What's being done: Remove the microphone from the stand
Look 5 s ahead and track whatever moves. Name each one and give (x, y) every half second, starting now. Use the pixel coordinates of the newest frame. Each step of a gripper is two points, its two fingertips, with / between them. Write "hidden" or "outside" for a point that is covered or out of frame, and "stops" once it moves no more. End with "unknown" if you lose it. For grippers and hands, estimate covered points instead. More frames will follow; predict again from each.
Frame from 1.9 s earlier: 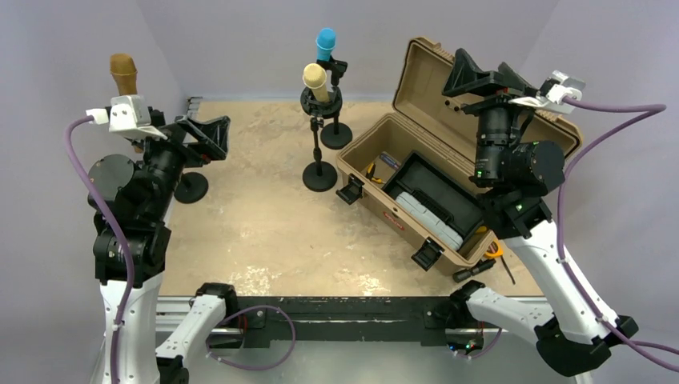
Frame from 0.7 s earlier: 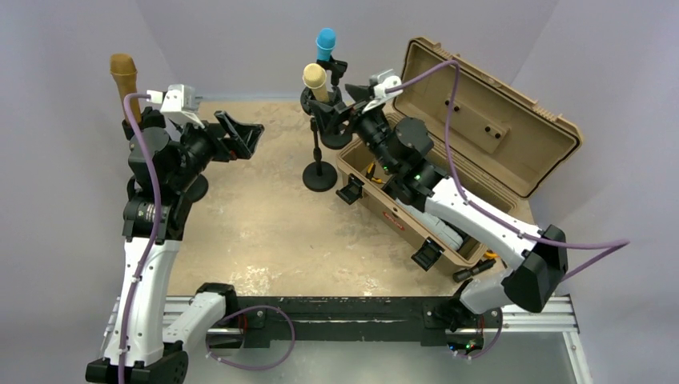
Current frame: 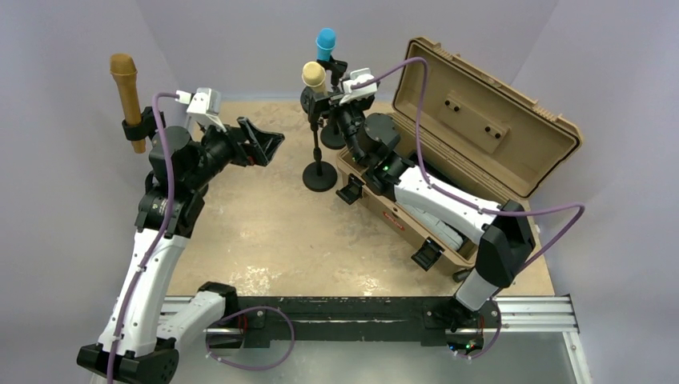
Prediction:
cream microphone: (317, 90) (315, 88) (316, 88) (317, 87) (322, 79) (307, 141) (317, 209) (332, 235) (336, 240) stops
robot's left gripper: (253, 130)/(282, 134) (247, 131)/(279, 135) (245, 130)/(277, 134) (244, 130)/(277, 134) (244, 130)/(277, 134) (236, 134)/(269, 134) (212, 138)/(249, 132) stops
robot's right gripper: (308, 87)/(345, 77) (303, 84)/(337, 74) (300, 80)/(327, 71) (303, 78)/(316, 73) (310, 55)/(326, 50) (287, 129)/(299, 119) (304, 206)/(312, 197) (318, 229)/(325, 222) (323, 229)/(331, 222) (323, 228)/(332, 221) (319, 226)/(334, 215)

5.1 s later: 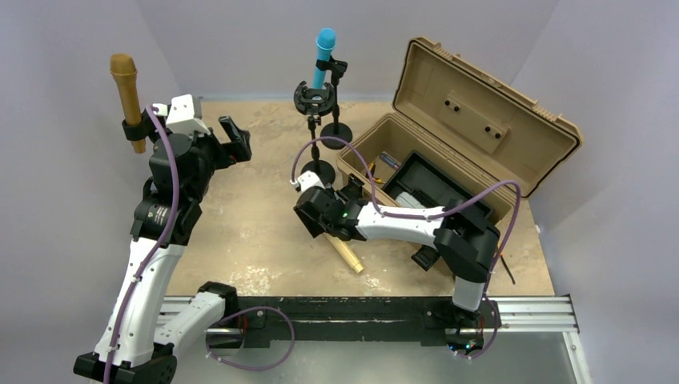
robot's left gripper: (210, 138)/(247, 132) (214, 138)/(250, 132) (226, 137)/(261, 134) (242, 138)/(275, 138) (245, 138)/(277, 138) stops
robot's right gripper: (314, 221)/(331, 209) (295, 187)/(319, 173) (323, 104)/(348, 95) (309, 102)/(330, 97) (313, 106)/(327, 105) (301, 111)/(316, 110) (298, 102)/(314, 99) (301, 111)/(314, 108) stops

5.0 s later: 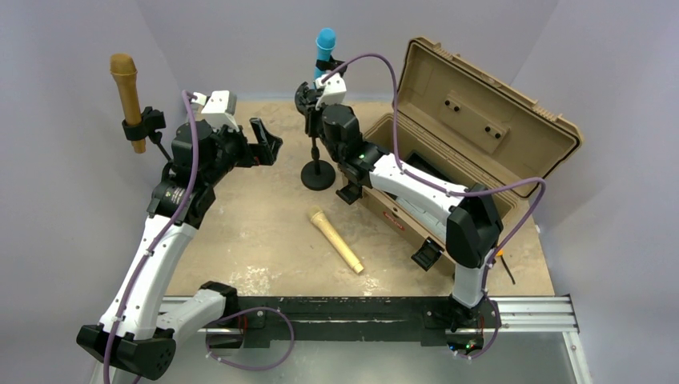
black stand with ring mount: (316, 137) (319, 149) (319, 150) (319, 150) (319, 150) (319, 150) (319, 149) (317, 148) (295, 136) (273, 121) (272, 120)
robot's left gripper: (248, 138)/(280, 139) (247, 138)/(280, 139) (247, 138)/(280, 139) (257, 141)/(289, 142) (294, 152)/(318, 160) (295, 158)/(317, 168) (306, 145)/(320, 152) (314, 145)/(320, 148) (286, 135)/(293, 136) (268, 114)/(275, 114) (255, 117)/(281, 112)
robot's right gripper: (305, 114)/(313, 112) (311, 136)/(319, 134) (305, 137)/(318, 134) (305, 109)/(331, 101) (339, 128)/(363, 119) (388, 130)/(410, 121) (394, 137)/(415, 128) (390, 138)/(411, 131) (377, 142)/(399, 135) (374, 142)/(396, 136) (344, 134)/(369, 129)

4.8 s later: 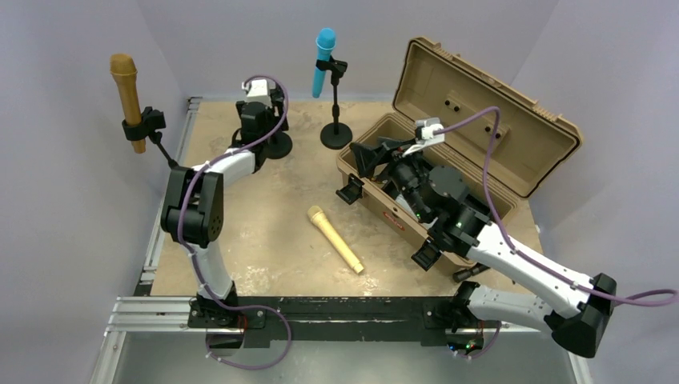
blue microphone: (323, 62) (323, 62) (323, 62) (323, 62) (323, 62) (322, 64) (307, 80) (290, 98) (285, 106) stops
black stand with clip: (335, 105) (335, 105) (335, 105) (335, 105) (335, 105) (334, 107) (323, 116) (311, 132) (305, 139) stops
robot's left gripper: (257, 115)/(281, 113) (247, 131)/(275, 119) (258, 136)/(289, 136) (269, 141)/(301, 150) (261, 142)/(297, 152) (253, 139)/(288, 145) (248, 137)/(282, 142) (253, 139)/(286, 143) (257, 139)/(289, 144) (260, 140)/(292, 146) (269, 127)/(299, 128)
robot's right gripper: (352, 142)/(376, 137) (343, 95)/(368, 92) (310, 37)/(342, 41) (318, 31)/(349, 37) (318, 39)/(345, 43) (320, 42)/(335, 43) (298, 64)/(312, 58) (280, 79)/(293, 70) (275, 90)/(288, 82) (280, 86)/(301, 74) (323, 81)/(347, 72)

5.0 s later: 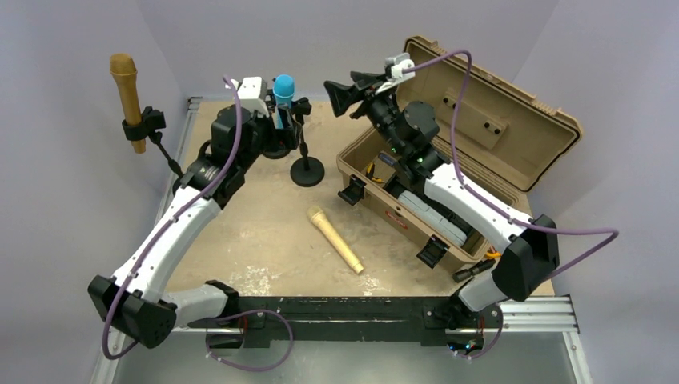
blue microphone: (283, 109) (283, 109) (283, 113) (283, 125) (282, 128) (280, 128) (280, 128) (280, 128) (280, 127) (276, 127) (249, 124)
robot's left gripper: (269, 124)/(299, 125) (269, 90)/(299, 90) (284, 93)/(301, 97) (279, 109)/(296, 117) (279, 112)/(295, 120) (277, 111)/(294, 119) (278, 112)/(294, 120) (278, 112)/(294, 119) (278, 111)/(294, 119) (278, 111)/(294, 118) (238, 106)/(258, 108)
robot's right gripper: (325, 82)/(349, 73) (336, 98)/(360, 89) (330, 105)/(356, 89) (307, 136)/(323, 104) (300, 133)/(313, 102) (297, 138)/(305, 111) (295, 137)/(301, 115) (295, 139)/(300, 119) (297, 133)/(299, 125) (297, 134)/(300, 125) (302, 132)/(306, 123)

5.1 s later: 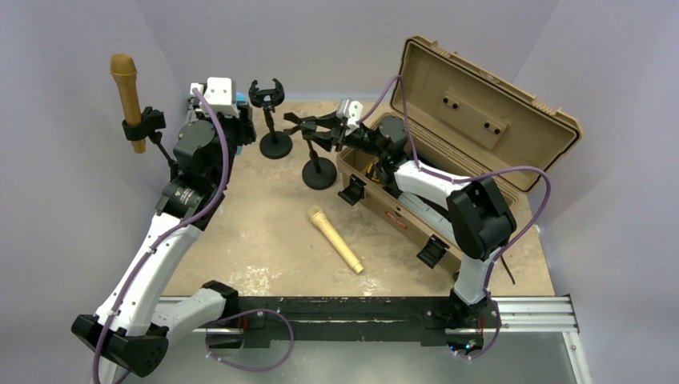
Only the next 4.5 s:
blue microphone: (239, 123) (242, 126) (253, 144) (269, 204) (306, 256) (318, 252) (324, 247) stops
robot's left gripper: (228, 106)/(248, 107) (230, 107)/(250, 108) (243, 118)/(262, 119) (265, 183)/(280, 180) (292, 239)/(301, 228) (302, 240)/(308, 227) (299, 243)/(312, 216) (285, 243)/(302, 219) (269, 216)/(292, 200) (248, 151)/(280, 149)
robot's right gripper: (303, 131)/(307, 122) (305, 128)/(312, 113) (303, 129)/(318, 104) (307, 120)/(327, 89) (315, 109)/(339, 77) (314, 112)/(337, 81) (312, 115)/(335, 85) (312, 115)/(336, 86) (324, 99)/(353, 77) (304, 84)/(332, 68)

